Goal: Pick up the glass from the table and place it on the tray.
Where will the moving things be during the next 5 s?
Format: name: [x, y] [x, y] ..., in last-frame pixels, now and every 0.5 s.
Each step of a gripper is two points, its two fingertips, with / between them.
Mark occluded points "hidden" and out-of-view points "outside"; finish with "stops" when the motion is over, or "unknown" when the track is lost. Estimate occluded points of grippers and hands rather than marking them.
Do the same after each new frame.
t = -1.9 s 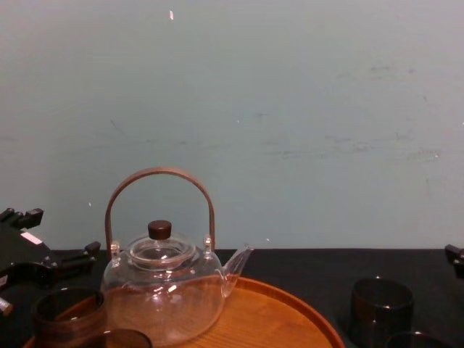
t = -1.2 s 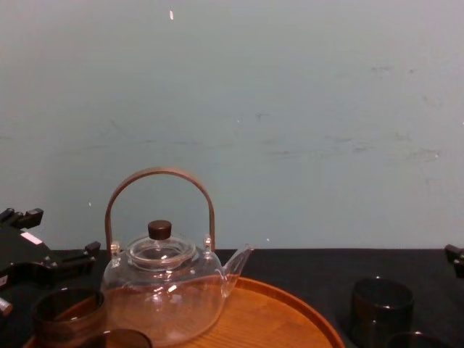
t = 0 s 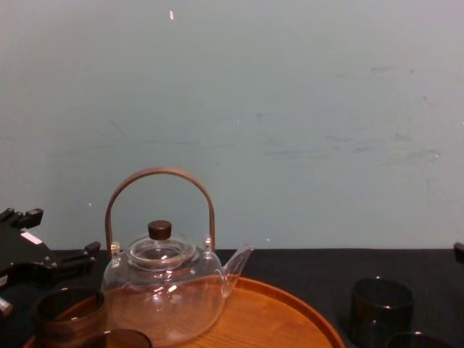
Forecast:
right gripper: [455, 251]/[463, 220] outside outside outside outside outside [413, 347]/[450, 334] outside outside outside outside

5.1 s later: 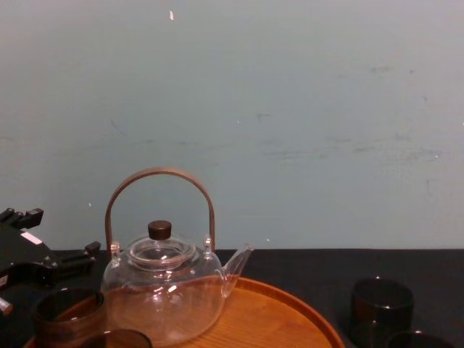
dark tinted glass: [418, 342] [418, 336] [390, 328] [322, 332] [279, 334] [253, 335] [242, 338] [241, 339] [243, 339] [239, 347] [241, 346]
right gripper: outside [395, 347]/[428, 341] [362, 347]/[402, 318] [290, 347]/[333, 326] [247, 347]/[291, 330] [223, 347]/[268, 334] [213, 347]/[257, 340] [213, 347]/[257, 343] [215, 347]/[259, 342] [210, 347]/[260, 339] [214, 347]/[265, 332]

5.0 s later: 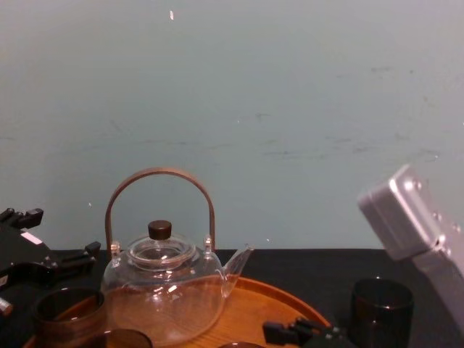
right gripper: [214, 347]/[265, 332] [232, 324]/[284, 275] [322, 298]/[368, 250] [361, 299]/[407, 261] [384, 308]/[431, 278] [406, 318]/[454, 295] [387, 322]/[434, 297] [371, 322]/[414, 297] [361, 319]/[400, 293] [357, 318]/[395, 292] [357, 317]/[395, 293]

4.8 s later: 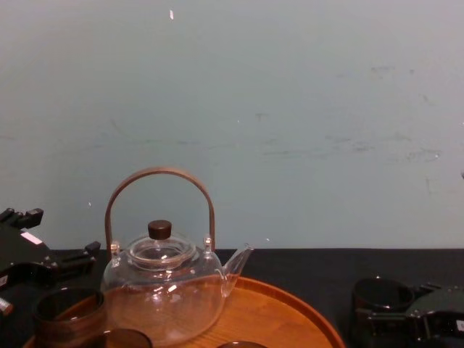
dark tinted glass: [381, 314] [381, 314] [381, 308] [374, 286] [337, 286] [300, 285] [285, 292] [289, 303] [291, 310] [290, 316] [290, 322]
right gripper: [357, 318]/[395, 292] [358, 317]/[394, 293] [358, 311]/[393, 288] [350, 290]/[387, 266] [314, 291]/[351, 263] [277, 292]/[316, 261] [262, 300]/[300, 266] [265, 312]/[303, 277] [268, 318]/[305, 283] [266, 320]/[307, 283] [273, 295]/[317, 258]

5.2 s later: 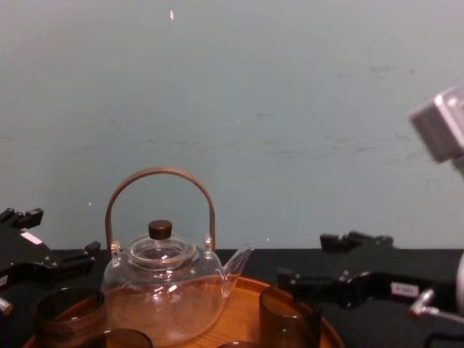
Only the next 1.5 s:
right gripper: [278, 278]/[322, 242] [364, 246]/[406, 214] [403, 255]/[432, 223] [442, 264]/[459, 232]

